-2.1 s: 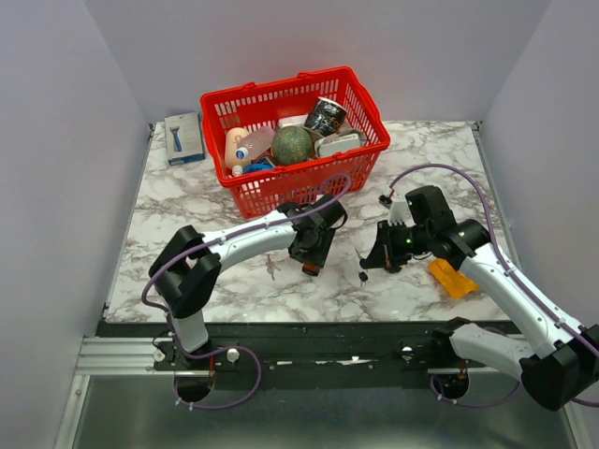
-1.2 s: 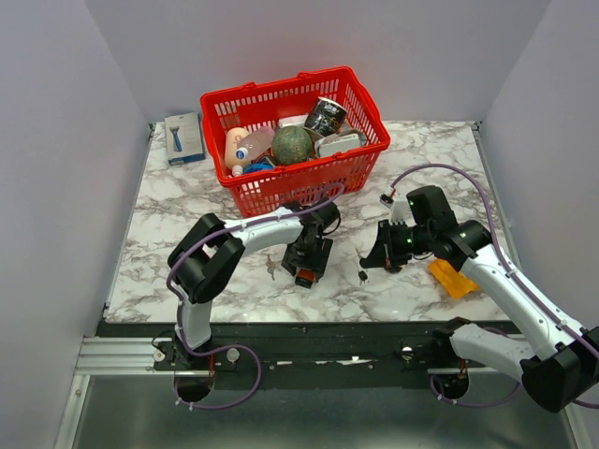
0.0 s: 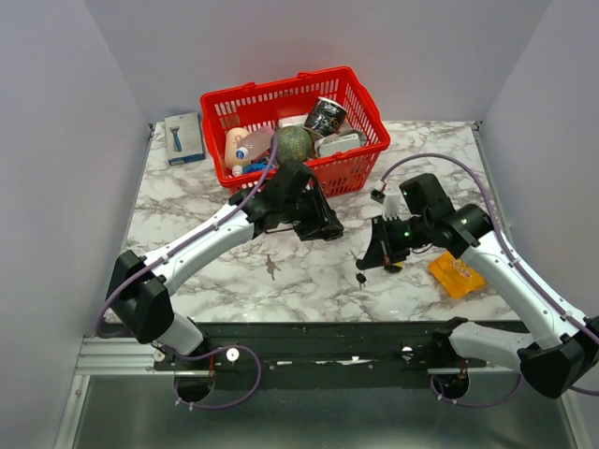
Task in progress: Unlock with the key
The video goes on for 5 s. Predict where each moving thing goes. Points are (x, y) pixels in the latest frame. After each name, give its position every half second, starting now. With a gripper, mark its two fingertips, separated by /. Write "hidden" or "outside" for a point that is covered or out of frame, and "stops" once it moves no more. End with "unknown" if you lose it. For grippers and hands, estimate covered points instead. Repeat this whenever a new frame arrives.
black-headed keys: (359, 270) (351, 270) (347, 268) (347, 268) (346, 265) (345, 264) (344, 263) (344, 260) (343, 256) (341, 251) (342, 245)
robot's left gripper: (329, 235)/(342, 228) (334, 251)/(343, 239) (335, 247)/(345, 235) (333, 248)/(342, 236) (333, 248)/(342, 235) (333, 248)/(342, 235) (332, 248)/(341, 235) (332, 246)/(342, 234) (333, 239)/(343, 227) (335, 239)/(344, 228) (337, 234)/(347, 223)
robot's right gripper: (361, 266)/(361, 266) (353, 267)/(353, 267) (349, 264)/(349, 264) (350, 264)/(350, 264) (349, 260)/(349, 260) (349, 259)/(349, 259) (348, 260)/(348, 260) (348, 257)/(348, 257) (350, 249)/(350, 249) (345, 244)/(345, 244) (346, 239)/(346, 239)

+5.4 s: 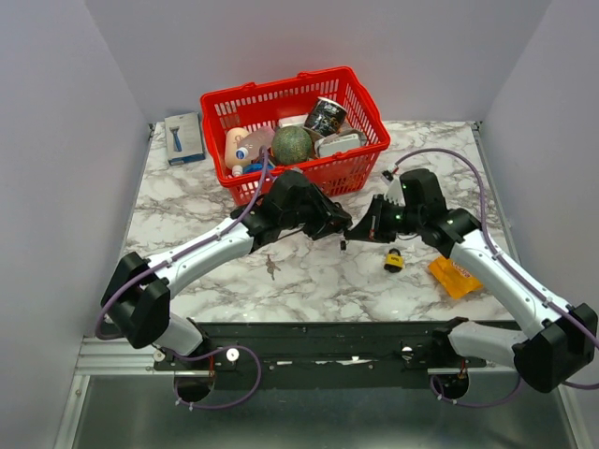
orange padlock: hidden (349, 199) (354, 196) (357, 218) (352, 232) (354, 230) (339, 229) (323, 239) (340, 245) (354, 248) (350, 254)
black-headed keys: (343, 240) (350, 229) (357, 225) (350, 248) (343, 262) (342, 263) (329, 260) (315, 267) (330, 270) (346, 268) (348, 272)
robot's left gripper: (341, 228)/(351, 218) (350, 211)/(359, 203) (352, 211)/(361, 204) (352, 229)/(360, 229) (352, 240)/(356, 242) (351, 239)/(356, 241) (330, 239)/(340, 239) (316, 248)/(328, 247) (331, 254)/(340, 254) (351, 253)/(361, 251) (347, 263)/(359, 260)
robot's right gripper: (349, 234)/(349, 234) (357, 220)/(357, 220) (358, 216)/(369, 221) (363, 195)/(378, 190) (355, 222)/(357, 213) (355, 227)/(356, 224) (355, 228)/(356, 226) (354, 223)/(358, 222) (350, 228)/(360, 226) (362, 227)/(381, 231) (375, 224)/(398, 230)

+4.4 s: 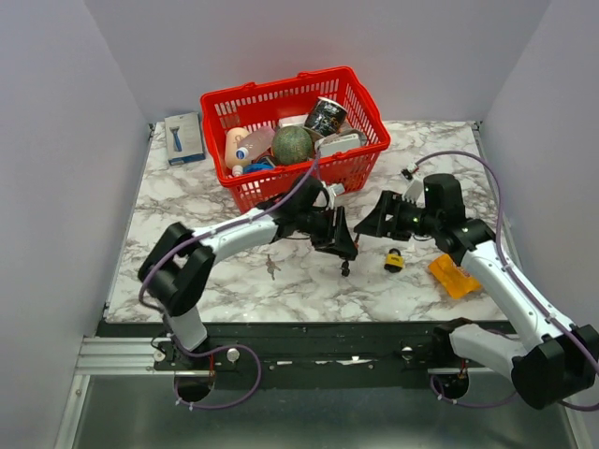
orange padlock: (355, 246) (351, 254) (346, 254) (342, 255) (340, 256) (340, 256) (340, 256) hidden hidden (355, 219) (355, 219)
black-headed keys: (345, 267) (349, 272) (346, 271) (342, 272) (339, 273) (339, 273) (338, 272) (344, 263) (353, 245) (356, 239) (356, 239)
robot's left gripper: (347, 253)/(357, 252) (348, 263)/(360, 260) (342, 262)/(354, 258) (330, 261)/(347, 258) (318, 252)/(345, 255) (277, 254)/(305, 260) (257, 252)/(285, 254) (254, 253)/(282, 255) (250, 253)/(279, 253) (247, 260)/(275, 256) (254, 271)/(272, 267)
robot's right gripper: (356, 228)/(373, 231) (374, 224)/(397, 230) (375, 223)/(398, 229) (375, 233)/(398, 238) (375, 249)/(397, 255) (336, 258)/(359, 260) (324, 262)/(347, 261) (332, 258)/(347, 257) (347, 229)/(361, 227) (345, 226)/(373, 220) (357, 214)/(387, 211)

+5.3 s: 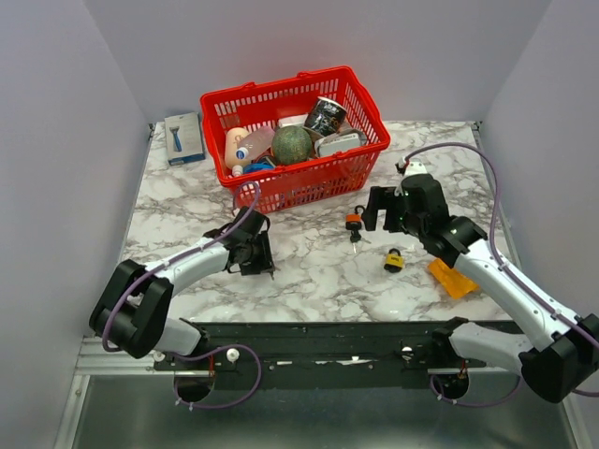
silver keys: (271, 267) (281, 264) (305, 260) (324, 263) (326, 264) (326, 265) (327, 264) (330, 241) (328, 226) stops
robot's left gripper: (261, 270)/(274, 267) (271, 266)/(271, 266) (305, 262)/(305, 262) (321, 260)/(321, 260) (323, 261)/(323, 261) (323, 257)/(323, 257) (312, 241)/(329, 249) (318, 249)/(334, 254) (330, 246)/(337, 248) (329, 242)/(335, 243) (326, 235)/(332, 236)
robot's right gripper: (364, 215)/(394, 213) (364, 222)/(394, 219) (343, 243)/(359, 229) (330, 255)/(336, 247) (326, 256)/(330, 251) (325, 258)/(325, 258) (328, 259)/(328, 259) (333, 237)/(333, 237) (331, 221)/(331, 221) stops

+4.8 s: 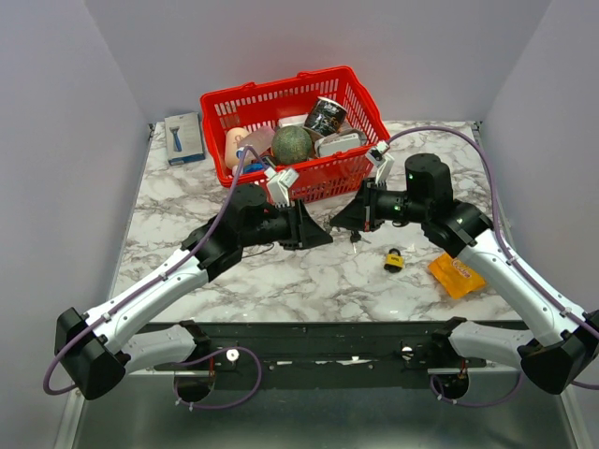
silver keys: (328, 225) (326, 224) (327, 249) hidden hidden (327, 271) (327, 272) (330, 263) (329, 248) stops
robot's left gripper: (326, 237)/(332, 238) (328, 233)/(328, 233) (325, 258)/(325, 258) (327, 272)/(327, 272) (326, 275)/(326, 275) (327, 278)/(327, 278) (326, 278)/(326, 278) (315, 258)/(329, 266) (318, 240)/(325, 242) stops
robot's right gripper: (331, 222)/(331, 222) (329, 222)/(329, 222) (332, 233)/(342, 223) (323, 261)/(325, 253) (322, 267)/(323, 259) (321, 265)/(323, 256) (323, 266)/(323, 265) (326, 256)/(326, 256) (326, 241)/(326, 241) stops

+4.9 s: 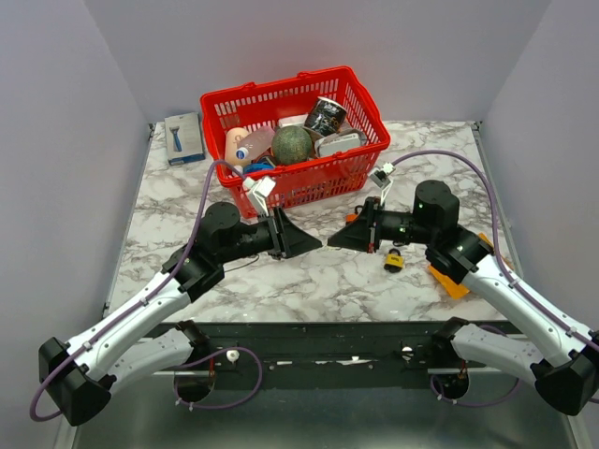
silver keys: (330, 247) (327, 246) (329, 249) (328, 252) (327, 258) (327, 262) (337, 245) (375, 209) (429, 190) (448, 190) (447, 192)
robot's left gripper: (317, 241)/(321, 241) (318, 241)/(320, 241) (324, 244)/(324, 244) (320, 247)/(320, 247) (322, 248)/(322, 248) (321, 248)/(321, 248) (307, 229)/(325, 230) (327, 223)/(353, 225) (372, 234)/(402, 243) (378, 231)/(407, 238) (377, 255)/(402, 265)
robot's right gripper: (329, 241)/(329, 241) (328, 241)/(328, 241) (330, 242)/(330, 242) (329, 244)/(334, 239) (325, 257)/(328, 250) (327, 258)/(327, 258) (337, 242)/(337, 242) (378, 206)/(378, 206) (436, 187)/(436, 187) (455, 186)/(455, 186) (456, 186)/(456, 186)

